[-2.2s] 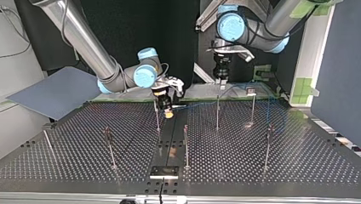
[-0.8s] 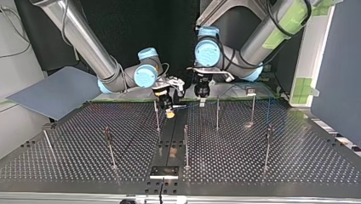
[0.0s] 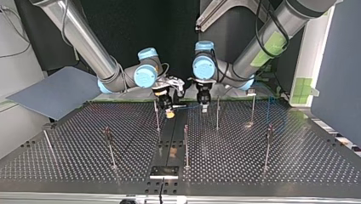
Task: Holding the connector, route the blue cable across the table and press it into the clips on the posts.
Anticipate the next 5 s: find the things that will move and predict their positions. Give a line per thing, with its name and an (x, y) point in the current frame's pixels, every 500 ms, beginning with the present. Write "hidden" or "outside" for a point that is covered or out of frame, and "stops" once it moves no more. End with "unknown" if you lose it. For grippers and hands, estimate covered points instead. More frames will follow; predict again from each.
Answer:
blue cable with connector: (241, 102) (241, 102) (241, 101) (238, 102) (234, 103) (230, 104) (228, 107) (227, 109) (226, 112) (224, 116) (223, 119)
robot's left gripper: (203, 108) (206, 108) (208, 107) (207, 106) (207, 105) (201, 113) (202, 120) (200, 124) (202, 130) (200, 139) (200, 145)
robot's right gripper: (171, 111) (171, 111) (172, 110) (170, 113) (163, 115) (153, 119) (147, 123) (153, 121) (154, 126) (152, 129) (147, 133)

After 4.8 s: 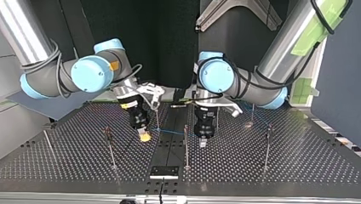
blue cable with connector: (223, 118) (223, 121) (222, 122) (221, 123) (220, 122) (219, 118) (218, 115) stops
robot's left gripper: (201, 145) (200, 150) (202, 152) (203, 149) (209, 146) (202, 127) (195, 107) (183, 108) (164, 107) (164, 120) (159, 127)
robot's right gripper: (147, 133) (145, 137) (147, 145) (144, 147) (143, 147) (141, 145) (140, 142) (136, 143) (134, 144) stops

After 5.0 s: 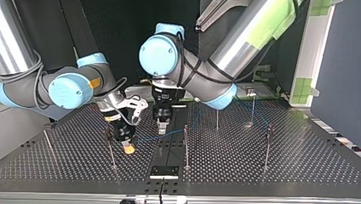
robot's left gripper: (159, 127) (159, 130) (157, 136) (160, 142) (165, 147) (168, 148) (169, 146) (167, 136) (170, 127) (171, 120) (174, 112)
robot's right gripper: (133, 144) (132, 145) (132, 145) (132, 145) (132, 145) (130, 145) (131, 145) (134, 143) (139, 132) (138, 122) (135, 110)

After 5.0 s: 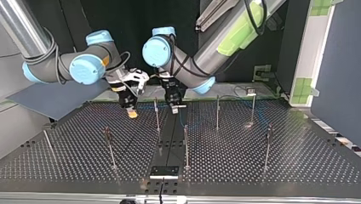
blue cable with connector: (212, 109) (210, 106) (209, 104) (210, 105) (209, 106) (208, 107) (207, 109) (207, 112) (205, 112) (206, 111) (203, 109)
robot's left gripper: (174, 112) (170, 99) (170, 89) (164, 93) (166, 99) (165, 103) (168, 109) (171, 120) (171, 121) (170, 113) (165, 101)
robot's right gripper: (135, 110) (136, 101) (135, 94) (137, 94) (136, 95) (133, 98) (129, 101) (128, 107) (125, 111) (128, 110) (122, 110)

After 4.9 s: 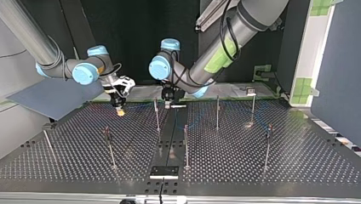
robot's left gripper: (167, 104) (157, 90) (155, 88) (168, 93) (163, 93) (165, 101) (175, 114) (181, 112) (175, 105) (170, 98) (158, 89)
robot's right gripper: (124, 110) (117, 111) (117, 111) (117, 111) (125, 110) (131, 108) stops

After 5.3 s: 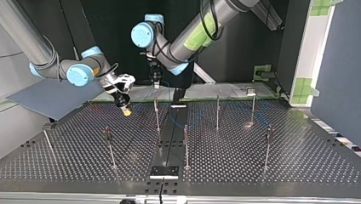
blue cable with connector: (204, 106) (204, 108) (205, 108) (206, 110) (206, 111) (206, 112) (205, 112) (202, 111) (200, 110) stops
robot's left gripper: (156, 87) (158, 92) (161, 96) (169, 109) (175, 115) (178, 114) (173, 111) (167, 105) (156, 92) (142, 88) (143, 91)
robot's right gripper: (130, 110) (128, 110) (130, 107) (130, 108) (128, 110) (126, 112) (125, 112) (120, 113) (119, 112) (114, 112) (115, 112)

